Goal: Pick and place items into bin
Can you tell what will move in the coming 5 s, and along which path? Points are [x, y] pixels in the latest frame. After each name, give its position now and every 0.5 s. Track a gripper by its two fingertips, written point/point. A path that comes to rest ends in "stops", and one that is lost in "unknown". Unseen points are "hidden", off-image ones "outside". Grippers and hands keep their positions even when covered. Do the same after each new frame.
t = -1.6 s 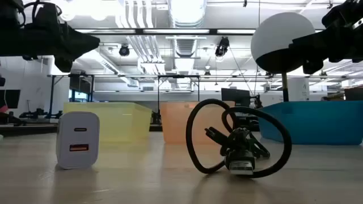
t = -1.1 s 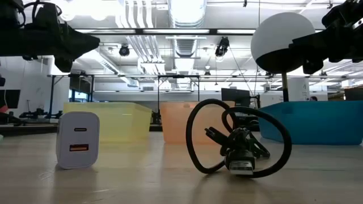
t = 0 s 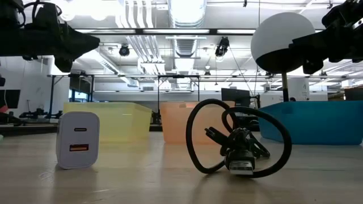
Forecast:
robot's left gripper: [98, 46]/[98, 44] [98, 46]/[98, 44] [98, 46]/[98, 44] [98, 46]/[98, 44] [98, 44]/[98, 42] [93, 24]/[93, 21] [84, 2]/outside [77, 7]/[73, 1] [74, 22]/[70, 17] [78, 31]/[75, 26] [83, 39]/[80, 34]
robot's right gripper: [290, 45]/[287, 48] [290, 45]/[287, 48] [290, 45]/[287, 48] [284, 31]/[282, 36] [287, 8]/[285, 14] outside [238, 19]/[240, 26] [302, 13]/[305, 22] outside outside outside

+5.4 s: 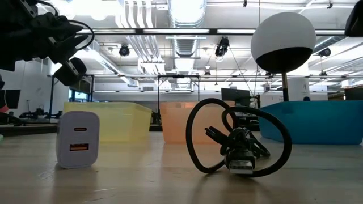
light green charger: hidden hidden hidden hidden [214, 66] [193, 88] hidden hidden hidden hidden hidden
robot's left gripper: [84, 40]/[81, 35] [84, 40]/[81, 35] [84, 40]/[82, 35] [85, 40]/[82, 35] [85, 41]/[82, 36] [85, 44]/[83, 40] [83, 43]/[80, 38] [77, 32]/[76, 30] [64, 5]/[60, 2] [99, 20]/[72, 3] [112, 76]/[71, 70]
robot's right gripper: outside outside outside [286, 70]/[295, 81] [210, 72]/[213, 77] [188, 93]/[193, 94] [185, 69]/[190, 74] [172, 59]/[195, 77] [268, 40]/[273, 66] outside outside

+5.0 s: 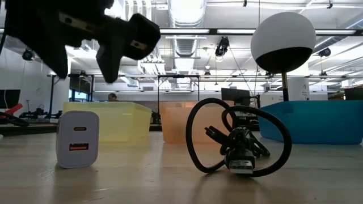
white USB charger: [78, 140] [78, 140] [85, 139] [126, 97] [194, 69] hidden hidden hidden hidden hidden hidden
robot's left gripper: [112, 76]/[71, 70] [100, 107]/[55, 106] [98, 132]/[66, 134] [151, 58]/[136, 58] [193, 73]/[192, 74] [182, 85]/[179, 86] [112, 34]/[98, 23] outside outside outside outside
robot's right gripper: outside outside outside outside outside outside outside outside outside/[342, 95] outside/[362, 93] outside

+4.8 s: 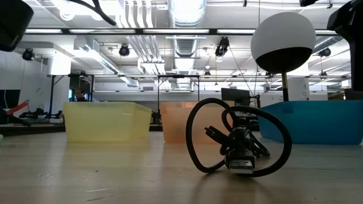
robot's left gripper: outside outside outside [104, 47]/[104, 47] [113, 89]/[116, 86] [119, 44]/[119, 26] outside outside outside outside outside

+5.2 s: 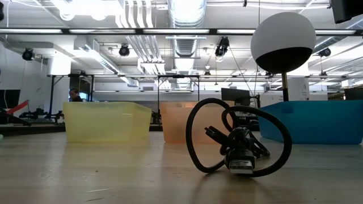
coiled black USB cable: [239, 140] [239, 140] [239, 140] [239, 140] [239, 140] [239, 140] [239, 140] [239, 140] [239, 140] [223, 140] [160, 86]
robot's left gripper: outside outside [88, 40]/[90, 38] [109, 90]/[120, 82] [113, 27]/outside outside outside outside outside outside outside
robot's right gripper: outside outside outside outside outside [286, 108]/[249, 98] [252, 109]/[212, 104] [271, 165]/[226, 153] [257, 144]/[219, 137] [252, 163]/[229, 157] [146, 86]/[147, 87]

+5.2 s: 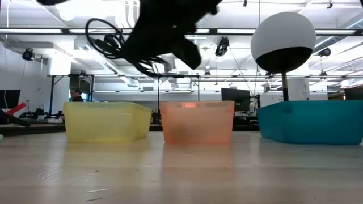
coiled black USB cable: [126, 50] [121, 68] hidden hidden hidden hidden hidden hidden hidden hidden hidden
flat white cardboard box: hidden hidden hidden hidden hidden hidden [21, 150] [62, 161] [70, 163] stops
robot's right gripper: [124, 59]/[125, 61] [115, 73]/[119, 78] [104, 47]/[118, 65] [163, 39]/[170, 51] [156, 55]/[165, 66] [156, 49]/[165, 62] [184, 63]/[188, 72] [220, 72]/[218, 84] [206, 111]/[213, 129] [148, 97]/[163, 112] [143, 138]/[157, 145]

